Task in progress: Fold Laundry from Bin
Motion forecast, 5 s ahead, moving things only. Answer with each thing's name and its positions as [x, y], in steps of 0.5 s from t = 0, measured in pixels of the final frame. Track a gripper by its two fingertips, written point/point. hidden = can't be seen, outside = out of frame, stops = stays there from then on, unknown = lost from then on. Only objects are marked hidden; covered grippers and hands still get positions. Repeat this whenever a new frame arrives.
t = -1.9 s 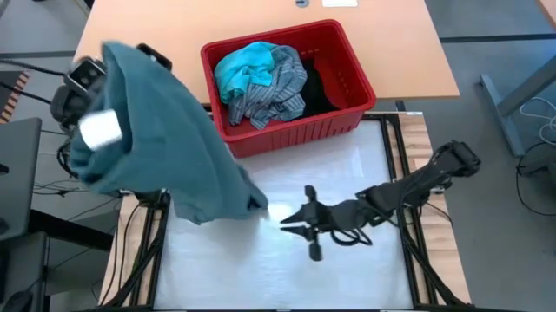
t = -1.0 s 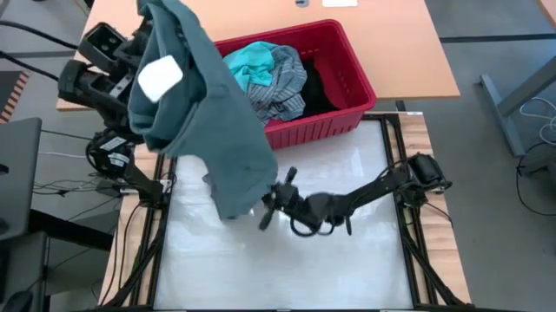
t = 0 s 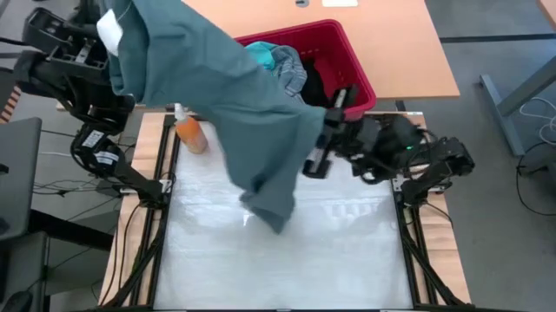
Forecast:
dark teal trousers: [220, 92] [225, 95] [236, 92] [247, 86] [260, 82] [272, 87] [256, 104] [255, 154] [268, 196] [265, 202] [266, 203]
robot's left gripper: outside outside outside outside outside outside outside [199, 101]/[199, 101] [221, 159]/[221, 159] [221, 185]/[221, 185] [223, 184]/[223, 184]
robot's right gripper: [294, 106]/[295, 105] [325, 82]/[325, 81] [313, 70]/[314, 69] [351, 45]/[352, 44] [349, 40]/[349, 40] outside [312, 43]/[312, 42] [275, 168]/[275, 168] [277, 215]/[277, 214] [281, 238]/[281, 238] [253, 231]/[254, 224]

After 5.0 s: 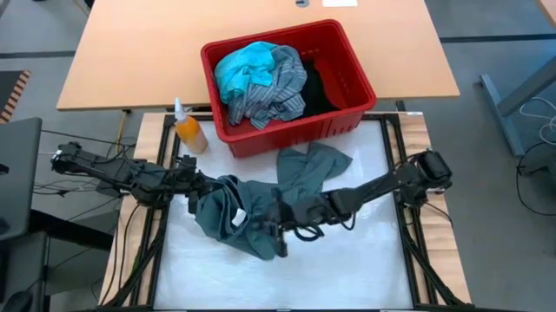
dark teal trousers: [266, 203] [265, 200] [265, 200] [265, 199] [267, 200] [268, 198] [269, 198] [270, 199] [275, 205] [279, 212] [286, 217]
robot's left gripper: [223, 184]/[223, 184] [223, 174]/[223, 174] [223, 172]/[223, 173] [222, 171]/[223, 172] [231, 172]/[231, 172] [232, 168]/[233, 168] [236, 170]/[237, 170] [238, 168]/[238, 168] [238, 173]/[239, 174] [237, 200]/[237, 201] [253, 219]/[253, 220]
robot's right gripper: [253, 231]/[254, 224] [238, 244]/[233, 228] [241, 231]/[239, 215] [237, 234]/[236, 218] [236, 231]/[234, 215] [240, 229]/[238, 215] [237, 222]/[235, 209] [240, 220]/[239, 213] [251, 223]/[250, 222] [289, 238]/[288, 237] [303, 263]/[302, 262]

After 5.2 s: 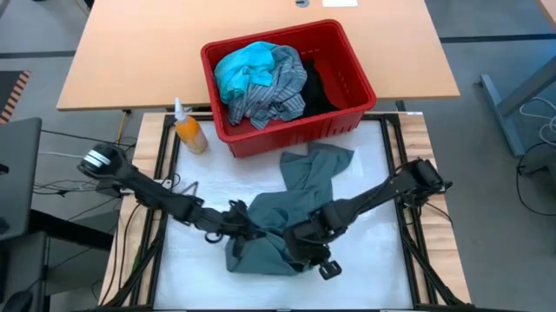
dark teal trousers: [288, 218] [295, 223] [294, 223] [294, 223] [294, 223] [294, 223] [295, 223] [296, 226] [297, 231] stops
robot's left gripper: [264, 231]/[264, 232] [276, 240]/[275, 246] [275, 235]/[270, 246] [287, 242]/[283, 253] [294, 239]/[291, 250] [292, 244]/[291, 245] [293, 241]/[293, 241] [293, 239]/[293, 239] [293, 240]/[293, 240] [291, 246]/[291, 246] [290, 258]/[290, 258]
robot's right gripper: [317, 271]/[316, 269] [324, 283]/[324, 282] [320, 282]/[320, 280] [320, 281]/[319, 280] [322, 284]/[321, 282] [322, 283]/[321, 282] [328, 283]/[326, 279] [333, 285]/[331, 274] [345, 287]/[344, 274] [336, 289]/[335, 276] [327, 287]/[327, 287]

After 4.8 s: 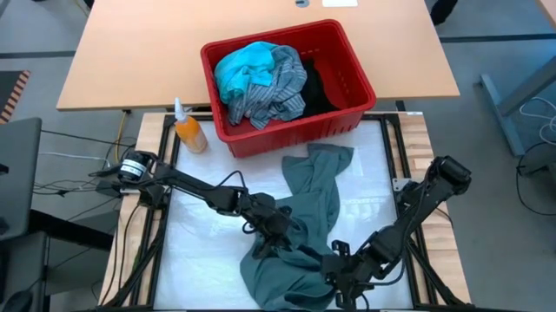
dark teal trousers: [297, 234] [298, 236] [298, 237] [298, 237] [298, 237] [297, 237] [297, 237] [297, 235] [298, 221] [288, 196] [280, 184]
robot's left gripper: [291, 251]/[291, 251] [280, 283]/[280, 283] [269, 307]/[269, 307] [271, 302]/[271, 302] [274, 305]/outside [276, 302]/outside [280, 303]/outside [277, 299]/[277, 300] [261, 231]/[261, 231] [242, 178]/[242, 178] [236, 151]/[236, 151]
robot's right gripper: [327, 286]/[327, 280] [333, 293]/[333, 291] [328, 284]/[328, 283] [328, 286]/[328, 285] [325, 288]/[325, 287] [323, 294]/[323, 293] [322, 295]/[322, 294] [325, 299]/[325, 298] [333, 267]/[333, 266] [323, 275]/[323, 275] [306, 224]/[306, 223]

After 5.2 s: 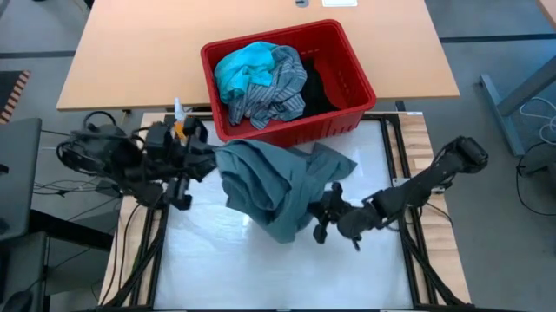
dark teal trousers: [277, 183] [265, 179] [267, 182] [267, 182] [267, 183] [253, 190] [231, 203] [207, 222] [232, 203] [252, 121] [241, 104]
robot's left gripper: [229, 151]/[229, 151] [210, 141]/[210, 141] [216, 143]/[216, 143] [219, 144]/[219, 144] [220, 146]/[220, 146] [220, 148]/[220, 148] [210, 143]/[210, 143] [117, 193]/[117, 193] [158, 155]/[158, 155] [185, 59]/[184, 59] [170, 40]/[170, 40]
robot's right gripper: [302, 209]/[302, 209] [312, 202]/[313, 196] [291, 199]/[296, 191] [288, 199]/[294, 193] [287, 184]/[294, 180] [277, 184]/[283, 181] [290, 166]/[290, 165] [317, 231]/[316, 230] [293, 189]/[293, 188] [328, 88]/[328, 88] [347, 67]/[346, 66]

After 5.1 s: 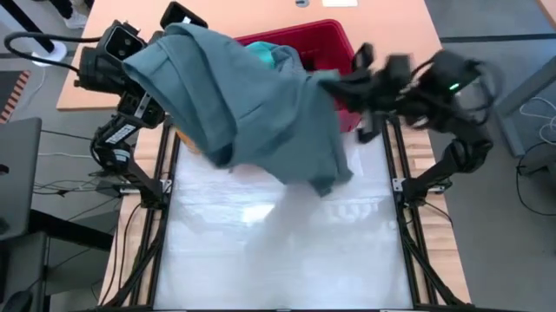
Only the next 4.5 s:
dark teal trousers: [239, 104] [233, 111] [228, 112] [223, 112] [195, 116] [237, 107] [257, 100] [250, 139] [252, 211] [250, 218]
robot's left gripper: [167, 43]/[167, 43] [154, 42]/[154, 42] [156, 45]/[156, 45] [185, 24]/[185, 24] [133, 30]/[133, 30] [117, 32]/[117, 32] outside [182, 113]/[181, 113] [210, 197]/[210, 197] [201, 243]/[201, 243]
robot's right gripper: [330, 81]/[330, 80] [322, 83]/[322, 82] [307, 89]/[307, 88] [314, 66]/[314, 65] [276, 157]/[276, 156] [286, 139]/[286, 138] [346, 50]/[346, 49] [285, 175]/[285, 174] [256, 235]/[256, 235] [245, 258]/[245, 257]

